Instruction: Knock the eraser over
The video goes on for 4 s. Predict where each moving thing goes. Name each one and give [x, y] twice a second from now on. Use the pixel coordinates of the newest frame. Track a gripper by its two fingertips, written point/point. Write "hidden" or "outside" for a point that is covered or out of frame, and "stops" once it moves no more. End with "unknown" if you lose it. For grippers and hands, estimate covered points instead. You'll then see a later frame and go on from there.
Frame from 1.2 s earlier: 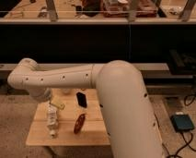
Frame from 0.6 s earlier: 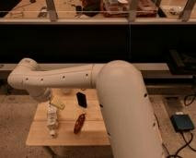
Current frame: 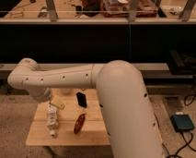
black rectangular eraser: [81, 100] [81, 100] [81, 100] hidden hidden hidden [86, 99] [87, 97] [88, 96]
robot's right gripper: [61, 108]/[41, 103] [61, 108]/[41, 103] [68, 112]/[54, 108] [70, 114]/[61, 110] [86, 114]/[78, 109] [91, 113]/[79, 106] [93, 107]/[80, 99] [97, 96]/[85, 88] [97, 91]/[89, 86]

